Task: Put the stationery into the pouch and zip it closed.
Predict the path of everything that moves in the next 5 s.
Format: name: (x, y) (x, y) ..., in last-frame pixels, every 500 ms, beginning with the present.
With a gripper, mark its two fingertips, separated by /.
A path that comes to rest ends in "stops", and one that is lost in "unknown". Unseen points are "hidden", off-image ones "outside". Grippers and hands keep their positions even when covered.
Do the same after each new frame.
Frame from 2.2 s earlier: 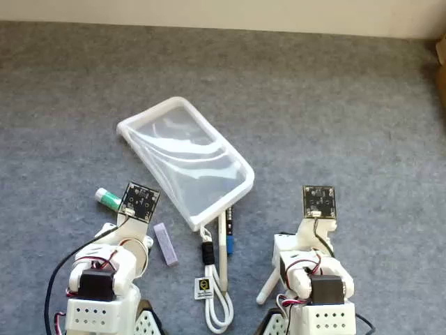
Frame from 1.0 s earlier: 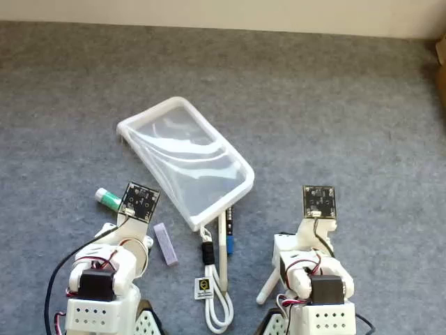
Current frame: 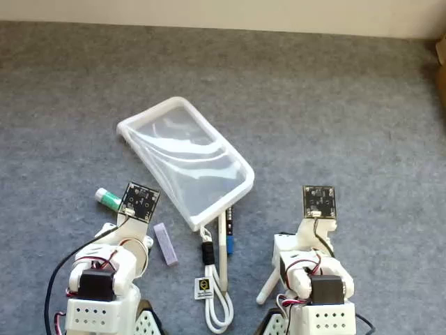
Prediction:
right gripper: (288, 237)/(293, 237) (284, 237)/(290, 237) (272, 240)/(277, 239) (271, 238)/(277, 236) (268, 223)/(273, 221) (267, 200)/(272, 199) (257, 195)/(262, 193) (224, 213)/(237, 206) (203, 237)/(226, 225) (202, 257)/(230, 241) (200, 264)/(229, 249)

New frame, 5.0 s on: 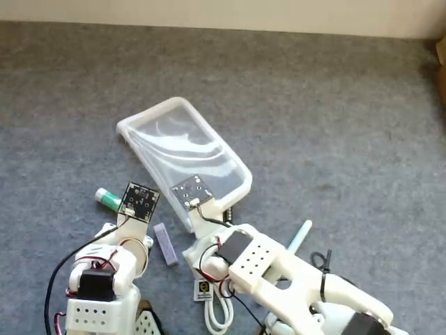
translucent zip pouch with cord: (185, 163) (185, 163) (185, 163) (185, 163) (185, 163) (185, 163) (185, 162) (182, 158) (177, 151) stops
left gripper: (130, 241)/(135, 243) (130, 241)/(135, 243) (130, 241)/(135, 243) (130, 241)/(135, 243) (130, 241)/(135, 243) (130, 241)/(135, 243) (130, 241)/(135, 243) (130, 241)/(135, 242) (130, 240)/(135, 242) (123, 215)/(138, 217) (116, 205)/(168, 210)
right gripper: (200, 264)/(229, 249) (200, 264)/(228, 250) (201, 264)/(227, 251) (205, 263)/(222, 254) (210, 263)/(221, 257) (213, 250)/(220, 246) (209, 231)/(216, 227) (200, 216)/(207, 211) (190, 201)/(197, 196) (187, 198)/(194, 193) (187, 198)/(194, 193)

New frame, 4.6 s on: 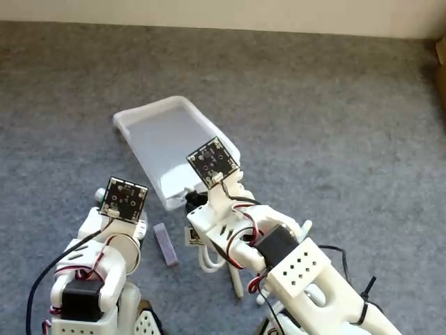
translucent zip pouch with cord: (176, 150) (176, 149) (173, 145) (169, 142) (162, 141) (155, 143) stops
left gripper: (121, 210)/(145, 213) (114, 204)/(174, 209) (114, 200)/(165, 203) (113, 197)/(157, 197) (112, 195)/(140, 194) (111, 194)/(121, 194) (91, 196)/(114, 188) (75, 197)/(108, 184) (76, 197)/(110, 185) (77, 198)/(112, 186) (85, 202)/(130, 192)
right gripper: (187, 198)/(194, 193) (187, 198)/(194, 193) (188, 201)/(195, 196) (189, 204)/(196, 199) (191, 208)/(201, 202) (193, 213)/(208, 204) (185, 222)/(201, 211) (179, 228)/(195, 216) (181, 225)/(194, 215) (183, 221)/(192, 214) (188, 214)/(195, 208)

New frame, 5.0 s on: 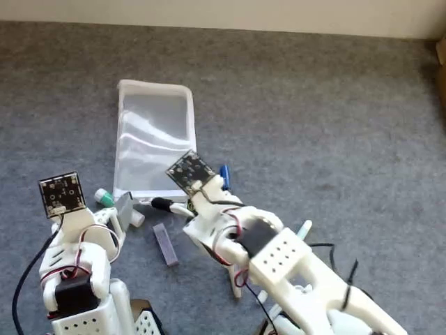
translucent zip pouch with cord: (155, 142) (167, 147) (174, 150) (176, 149) (179, 147) (177, 145) (177, 146) (175, 148) (169, 146) (167, 148) (169, 151)
left gripper: (85, 202)/(130, 192) (93, 204)/(137, 198) (107, 210)/(152, 211) (121, 215)/(168, 222) (119, 211)/(167, 217) (113, 206)/(166, 212) (111, 202)/(166, 205) (121, 201)/(166, 209) (122, 198)/(151, 199) (122, 197)/(134, 197) (119, 196)/(128, 196)
right gripper: (188, 214)/(195, 208) (198, 211)/(205, 206) (203, 209)/(210, 204) (197, 209)/(204, 204) (186, 209)/(193, 204) (178, 210)/(185, 204) (176, 212)/(183, 205) (171, 218)/(178, 212) (174, 216)/(181, 210) (189, 208)/(196, 202) (214, 196)/(220, 191)

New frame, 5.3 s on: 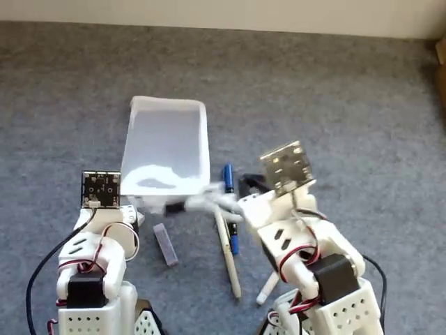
right gripper: (240, 182)/(246, 177) (232, 186)/(244, 177) (204, 233)/(225, 215) (196, 246)/(216, 226) (196, 241)/(209, 228) (210, 221)/(218, 214) (235, 195)/(241, 190) (265, 182)/(272, 179) (278, 178)/(288, 174) (255, 204)/(274, 192) (222, 218)/(246, 190)

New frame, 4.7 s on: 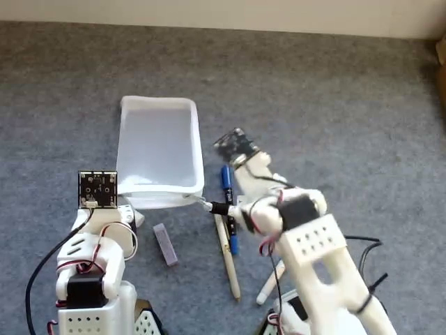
translucent zip pouch with cord: (159, 153) (159, 153) (156, 156) (153, 161) (151, 160) (146, 145) (145, 135) (146, 134) (145, 136) (144, 138) (143, 140)
left gripper: (113, 194)/(120, 194) (113, 194)/(120, 194) (108, 191)/(115, 190) (102, 186)/(108, 186) (96, 175)/(102, 174) (91, 149)/(98, 148) (94, 134)/(101, 133) (97, 132)/(104, 131) (96, 132)/(103, 131) stops
right gripper: (245, 215)/(269, 200) (206, 220)/(231, 184) (200, 212)/(228, 175) (202, 201)/(235, 169) (208, 192)/(248, 164) (215, 192)/(255, 168) (216, 195)/(254, 170) (206, 192)/(245, 163) (190, 187)/(230, 151) (174, 182)/(215, 139) (162, 174)/(198, 141)

